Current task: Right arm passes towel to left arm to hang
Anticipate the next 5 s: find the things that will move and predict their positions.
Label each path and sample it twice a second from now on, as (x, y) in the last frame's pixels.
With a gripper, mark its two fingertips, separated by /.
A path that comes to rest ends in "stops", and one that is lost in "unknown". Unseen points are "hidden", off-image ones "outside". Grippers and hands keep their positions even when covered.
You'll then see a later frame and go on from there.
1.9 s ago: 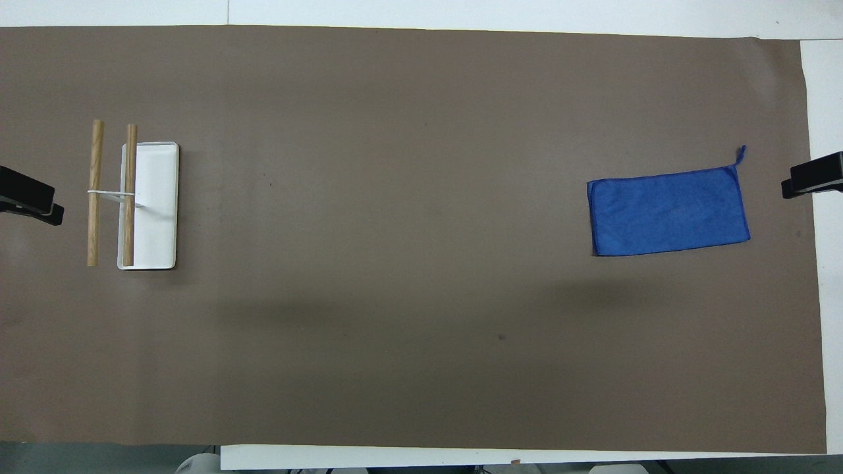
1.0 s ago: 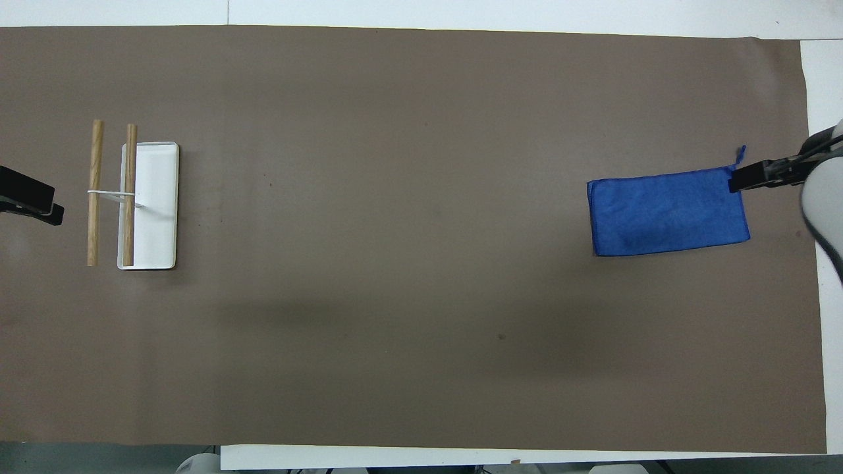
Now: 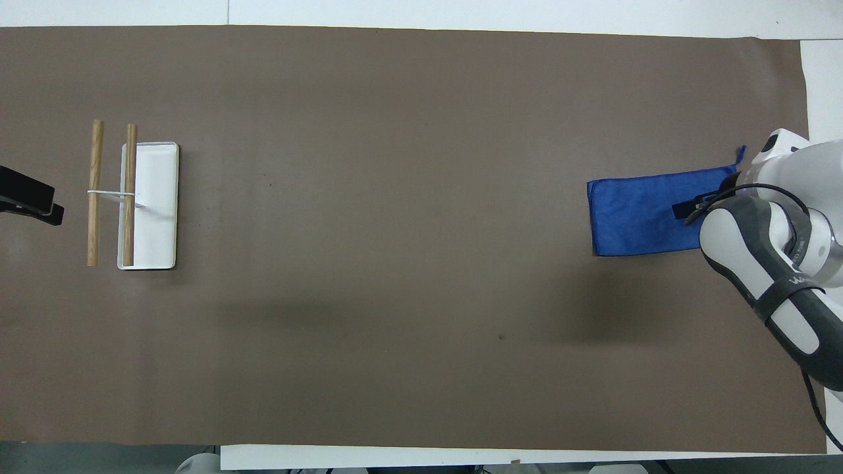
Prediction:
blue towel: (668, 211) (668, 211) (669, 211) (645, 213) (586, 226) (411, 216) (300, 187) (277, 185) (270, 188) (270, 188) (287, 209)
robot's left gripper: (53, 216)/outside (53, 216)/outside (53, 216)/outside (53, 216)/outside (55, 208)/outside (133, 169)/(97, 227) (195, 179)/(201, 242) (214, 171)/(232, 231) (233, 176)/(248, 232) (245, 199)/(246, 204) (244, 198)/(245, 199)
robot's right gripper: (718, 197)/(674, 210) (708, 202)/(667, 214) (696, 204)/(677, 210) (680, 205)/(678, 205) (594, 208)/(592, 208) (418, 196)/(417, 194) (324, 162)/(324, 159) (302, 168)/(302, 165) (297, 167)/(297, 164) (297, 168)/(297, 164) (298, 179)/(297, 154)

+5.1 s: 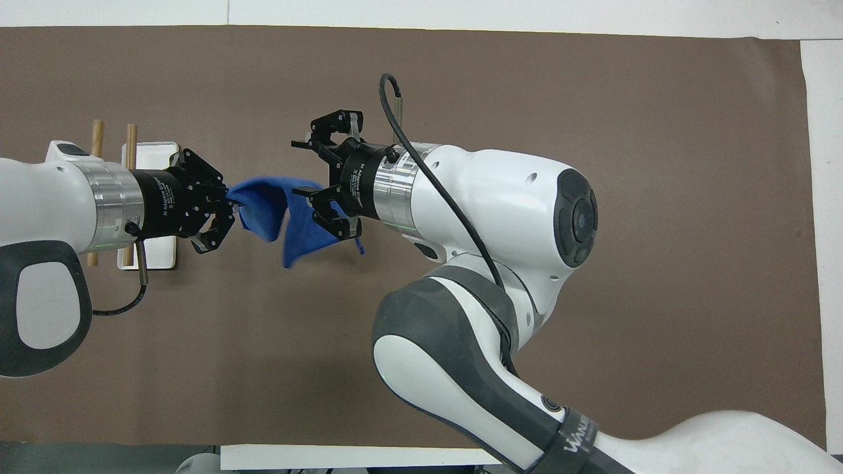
blue towel: (291, 215) (282, 215) (205, 206) (184, 201) (142, 182) (128, 171) (113, 172) (106, 176) (99, 180) (94, 178) (102, 183)
robot's left gripper: (244, 197)/(244, 198) (231, 188)/(231, 189) (180, 176)/(180, 177) (124, 164)/(124, 166) (81, 148)/(81, 150) (51, 131)/(51, 133) (40, 136)/(39, 137) (22, 154)/(22, 156) (5, 166)/(5, 167) outside (16, 168)/(15, 169)
robot's right gripper: (299, 185)/(298, 147) (360, 199)/(330, 146) (550, 198)/(499, 190) (717, 191)/(657, 188) (801, 174)/(732, 169) (780, 171)/(712, 166) stops

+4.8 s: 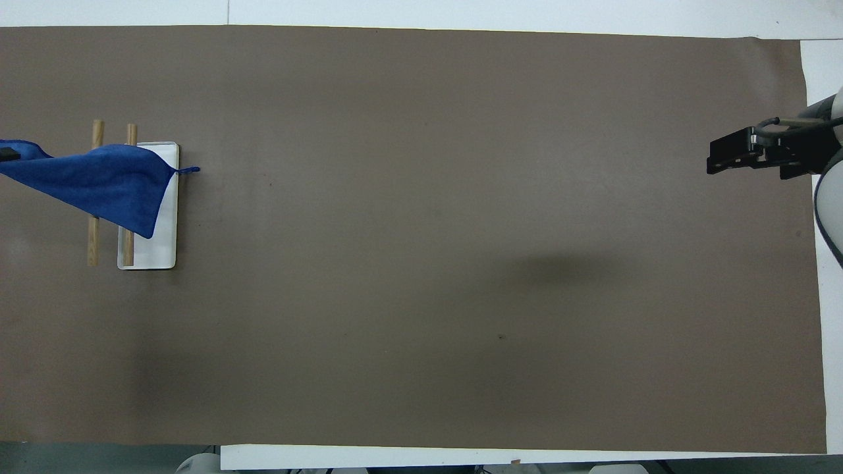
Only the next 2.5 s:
blue towel: (99, 180) (107, 189) (126, 192) stops
robot's left gripper: (9, 154)/(9, 155) (14, 187)/(12, 190) (8, 178)/outside outside (53, 186)/outside (86, 201)/(11, 211)

